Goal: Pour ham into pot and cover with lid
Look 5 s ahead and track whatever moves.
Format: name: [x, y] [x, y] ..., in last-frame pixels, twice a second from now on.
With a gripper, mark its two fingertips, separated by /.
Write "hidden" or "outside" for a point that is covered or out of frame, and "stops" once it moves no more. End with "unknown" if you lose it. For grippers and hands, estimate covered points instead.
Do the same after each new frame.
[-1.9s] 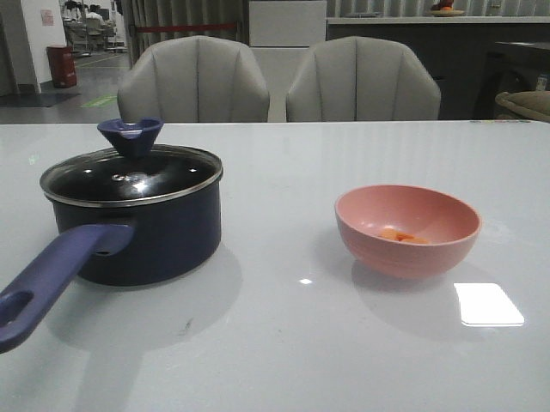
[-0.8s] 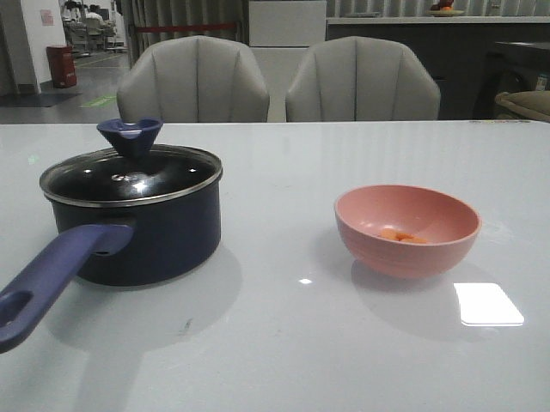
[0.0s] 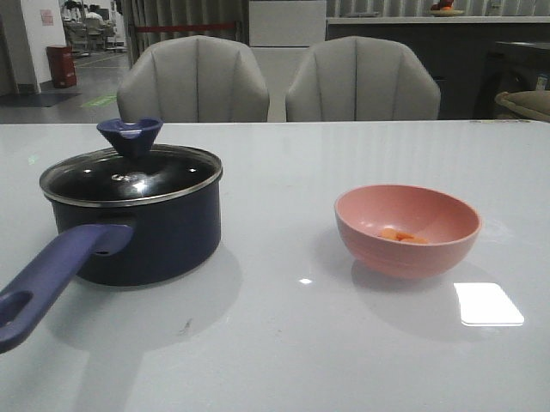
glass lid with blue knob: [132, 170] [132, 170] [132, 170] [132, 170] [132, 170] hidden hidden hidden hidden hidden [9, 260]
robot's left gripper: outside outside [25, 12]/outside [146, 86]/[201, 81] [165, 137]/[219, 135] [175, 138]/[215, 135] [148, 94]/[190, 91] outside outside outside outside/[38, 175]

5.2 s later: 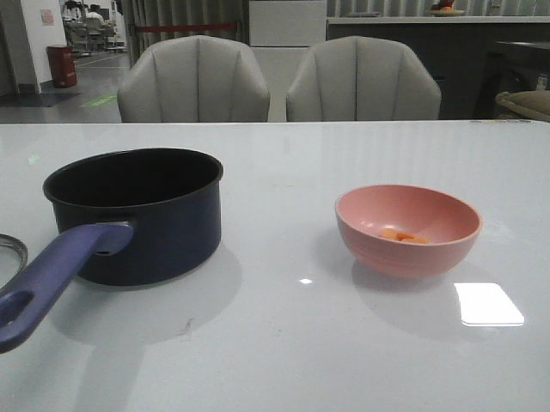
pink bowl: [407, 230] [407, 230] [407, 230] [407, 230] [407, 230] [405, 221] [400, 206] [396, 190] [299, 125] [191, 77] [128, 73]
orange ham slices: [403, 238] [403, 238] [403, 238] [403, 238] [403, 238] hidden hidden hidden hidden hidden [149, 121]
robot's left gripper: outside/[32, 100] outside outside outside outside stops
robot's right gripper: outside outside outside outside outside outside [450, 196]/[497, 203] [434, 193]/[452, 197] [281, 71]/[296, 75] [176, 41]/[192, 42] [158, 42]/[172, 32]

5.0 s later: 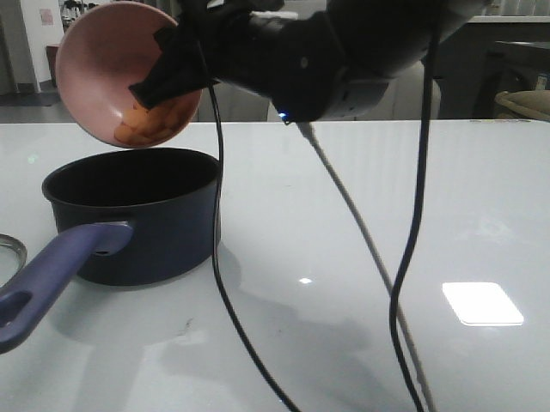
pink bowl: [128, 75] [119, 127] [102, 96] [220, 96] [323, 120] [365, 217] [374, 232] stops
orange ham slices: [150, 123] [140, 199] hidden hidden hidden hidden hidden hidden hidden hidden hidden
robot's right gripper: [158, 42]/[172, 32] [127, 78]/[134, 60] [136, 59]/[151, 48] [194, 33]/[211, 33] [370, 110]/[386, 109] [396, 209]/[412, 208] [388, 174]/[429, 171] [468, 47]/[524, 45] outside outside outside

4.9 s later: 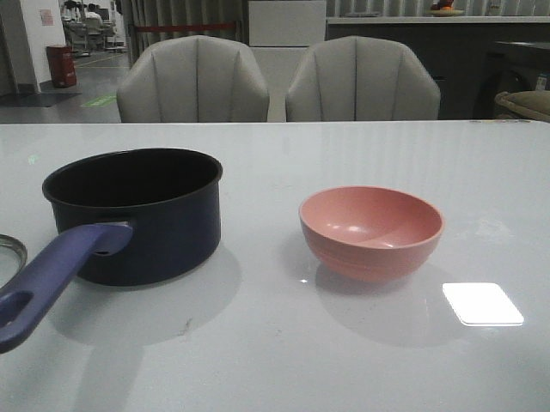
glass lid with blue knob: [9, 260] [9, 260] [9, 260] [9, 260] [9, 260] [9, 260] [9, 239] [13, 131] [112, 133] [123, 155] [127, 157]
robot's left gripper: outside outside outside outside outside/[8, 228] outside/[20, 244] outside/[19, 244] outside/[29, 114] [155, 106]/[193, 102] [170, 127]/[206, 127] [173, 127]/[210, 127]

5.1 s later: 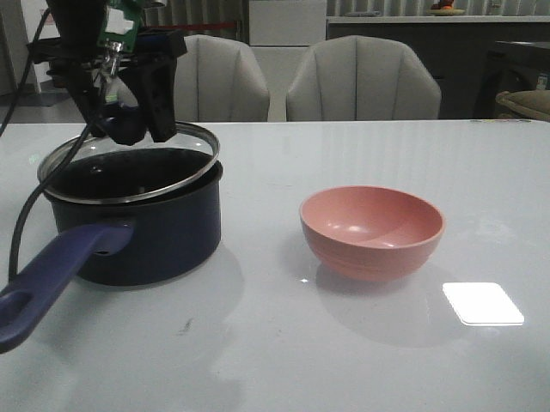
glass lid with blue knob: [128, 158] [130, 171] stops
robot's left gripper: [175, 130]/[211, 130] [177, 145]/[217, 145] [172, 113]/[217, 113] outside outside outside outside outside outside stops

